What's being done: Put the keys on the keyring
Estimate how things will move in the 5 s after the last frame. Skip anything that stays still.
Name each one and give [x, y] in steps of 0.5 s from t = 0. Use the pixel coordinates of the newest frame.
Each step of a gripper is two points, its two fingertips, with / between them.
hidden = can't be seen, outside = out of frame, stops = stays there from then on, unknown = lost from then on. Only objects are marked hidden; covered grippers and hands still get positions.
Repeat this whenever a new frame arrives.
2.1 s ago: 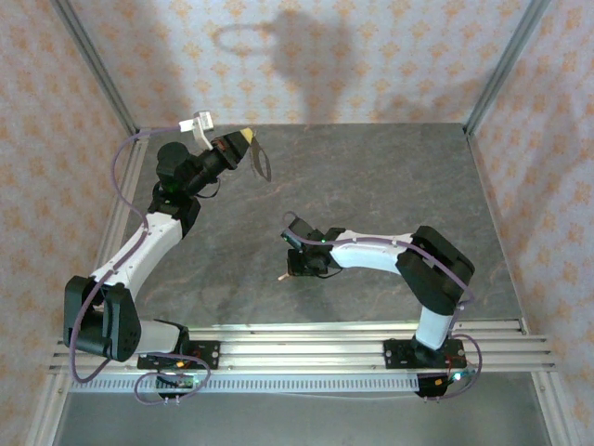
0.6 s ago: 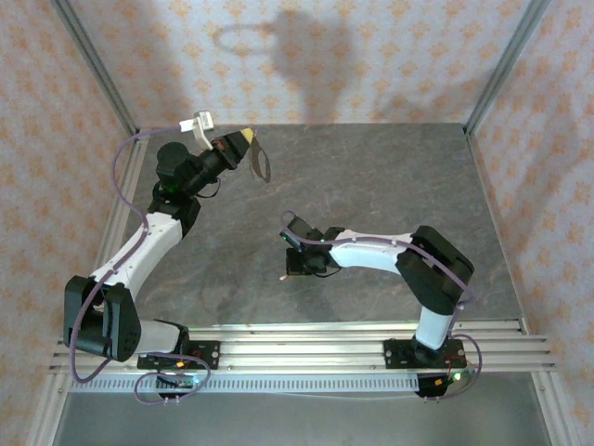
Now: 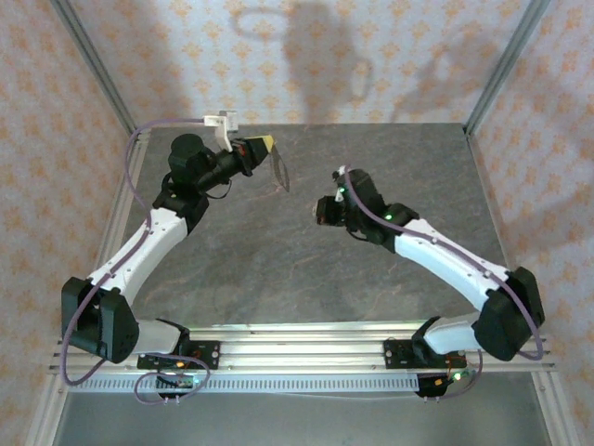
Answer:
metal keyring plate with rings: [279, 168] [298, 178] [306, 185] [311, 190] [312, 191] stops
key with purple tag: [315, 211] [332, 177] [331, 172] [323, 170] [316, 173] [316, 174] [317, 172] [315, 171] [314, 170] [316, 169] [320, 172]
robot's left gripper: [270, 138]/[270, 138] [294, 149]/[294, 149] [305, 155]/[305, 155] [311, 160]/[311, 160] [313, 162]/[313, 162] stops
robot's right gripper: [319, 207]/[319, 207] [337, 166]/[337, 166] [335, 164]/[335, 164] [329, 164]/[329, 164] [319, 164]/[319, 164] [319, 169]/[319, 169] [323, 166]/[323, 166] [320, 164]/[320, 164] [319, 162]/[319, 162] [321, 160]/[321, 160] [323, 168]/[323, 168]

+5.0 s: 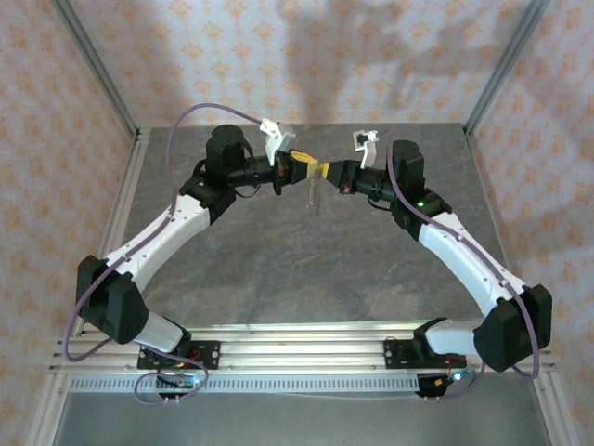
metal keyring plate with rings: [316, 191] [316, 187] [310, 182] [312, 175] [315, 175] stops
key with purple tag: [320, 172] [326, 174] [336, 175] [337, 166] [331, 159] [324, 151] [320, 148] [318, 151] [319, 153] [321, 155] [320, 159]
robot's left gripper: [316, 162]/[316, 162] [314, 161]/[314, 161] [311, 150]/[311, 150] [312, 141]/[312, 141] [312, 141]/[312, 141] [315, 139]/[315, 139] stops
robot's right gripper: [323, 168]/[323, 168] [330, 169]/[330, 169] [342, 168]/[342, 168] [345, 158]/[345, 158] [345, 142]/[345, 142] [331, 143]/[331, 143] [326, 141]/[326, 141] [325, 142]/[325, 142] [325, 143]/[325, 143] [328, 146]/[328, 146] [324, 152]/[324, 152]

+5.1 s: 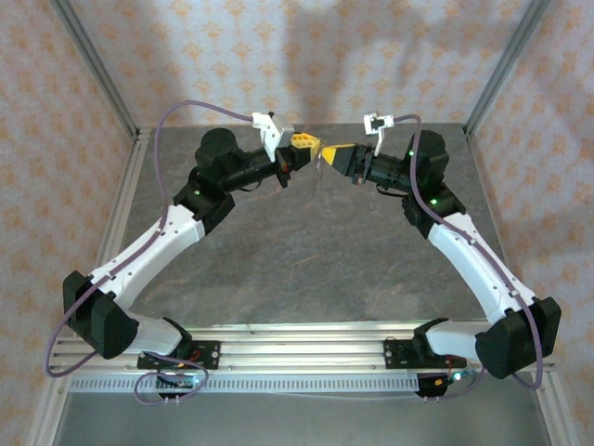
metal keyring plate with rings: [316, 174] [316, 167] [319, 168] [318, 165] [320, 160] [322, 156] [328, 160] [330, 163] [326, 160] [321, 157] [321, 156]
key with purple tag: [319, 160] [320, 154] [323, 151] [325, 150] [327, 147] [331, 145] stops
robot's left gripper: [317, 140]/[317, 140] [315, 133]/[315, 133] [314, 132]/[314, 132] [315, 134]/[315, 134] [324, 132]/[324, 132] [326, 128]/[326, 128] stops
robot's right gripper: [324, 152]/[324, 152] [326, 145]/[330, 145] [346, 133]/[352, 134] [340, 124]/[347, 128] [338, 122]/[344, 127] [335, 124]/[338, 128] [334, 121]/[336, 125] [333, 124]/[334, 126] [334, 129]/[334, 129] stops

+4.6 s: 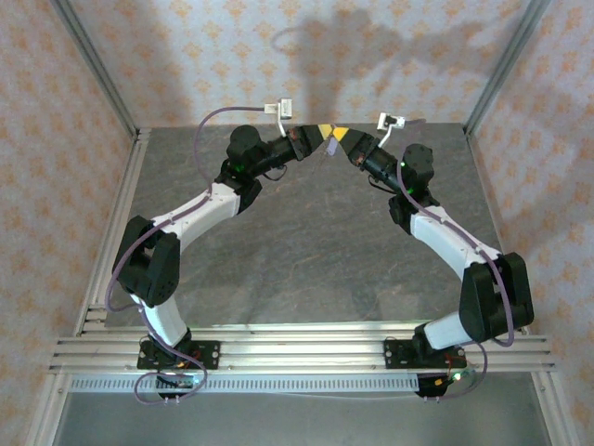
metal keyring plate with rings: [320, 157] [322, 155] [322, 159] [315, 161] [310, 164] [314, 166] [315, 166] [316, 169] [322, 164] [321, 156] [323, 158]
key with purple tag: [332, 146] [332, 145] [330, 147] [327, 151] [325, 153] [325, 155] [325, 155] [324, 156] [330, 152] [328, 145] [330, 143]
robot's left gripper: [329, 127]/[329, 127] [330, 126]/[330, 126] [327, 127]/[329, 126] [302, 107]/[306, 106] [309, 119]/[313, 119] [315, 130]/[318, 131] [321, 137]/[324, 137] [322, 137]/[322, 137] [322, 137]/[322, 137] [316, 128]/[316, 128] [319, 128]/[319, 128]
robot's right gripper: [335, 131]/[335, 132] [335, 130]/[335, 130] [334, 132]/[334, 132] [330, 137]/[330, 137] [325, 140]/[325, 140] [325, 141]/[325, 141] [325, 142]/[325, 142] [327, 141]/[327, 141] [328, 141]/[329, 144] [340, 140]/[342, 143] [338, 141]/[342, 144]

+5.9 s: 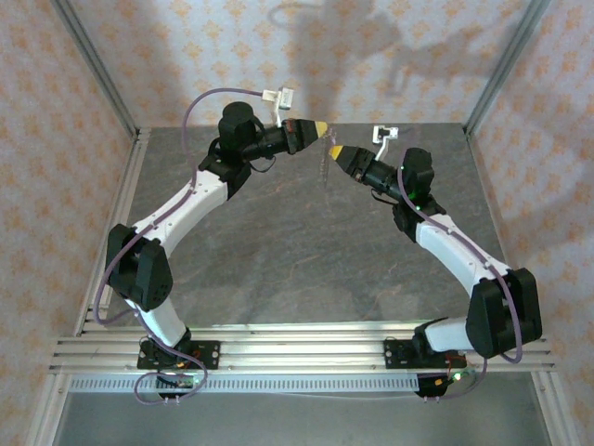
metal keyring plate with rings: [326, 162] [328, 162] [330, 162] [331, 161] [331, 157] [331, 153] [331, 151] [330, 151] [330, 151] [314, 151] [321, 151]
robot's right gripper: [332, 150]/[335, 152] [333, 152]/[333, 152] [330, 156]/[330, 156] [345, 157]/[348, 158] [355, 122]/[358, 128] [340, 110]/[340, 116] [339, 112]/[339, 117] [332, 117]/[333, 121] [332, 119]/[332, 121] [333, 123]/[333, 123] [334, 125]/[334, 125]

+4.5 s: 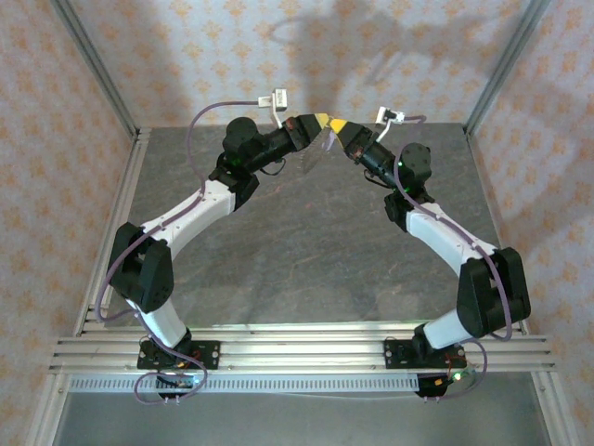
metal keyring plate with rings: [314, 151] [321, 151] [331, 143] [322, 150] [311, 149] [315, 149] [318, 150] [316, 150] [321, 151] [326, 153] [327, 152]
robot's left gripper: [326, 117]/[326, 117] [324, 119]/[328, 117] [297, 96]/[304, 96] [313, 115]/[319, 115] [319, 120]/[324, 120] [322, 122]/[327, 123] [322, 121]/[327, 122] [323, 118]/[327, 118] [325, 122]/[326, 122] [327, 129]/[327, 129] [324, 117]/[324, 117]
robot's right gripper: [333, 123]/[333, 123] [335, 125]/[335, 125] [338, 113]/[338, 113] [328, 121]/[328, 121] [328, 120]/[328, 120] [329, 119]/[329, 119] [329, 121]/[329, 121] [329, 121]/[329, 121] [330, 122]/[330, 122] [334, 128]/[334, 131] [339, 131]/[340, 135]

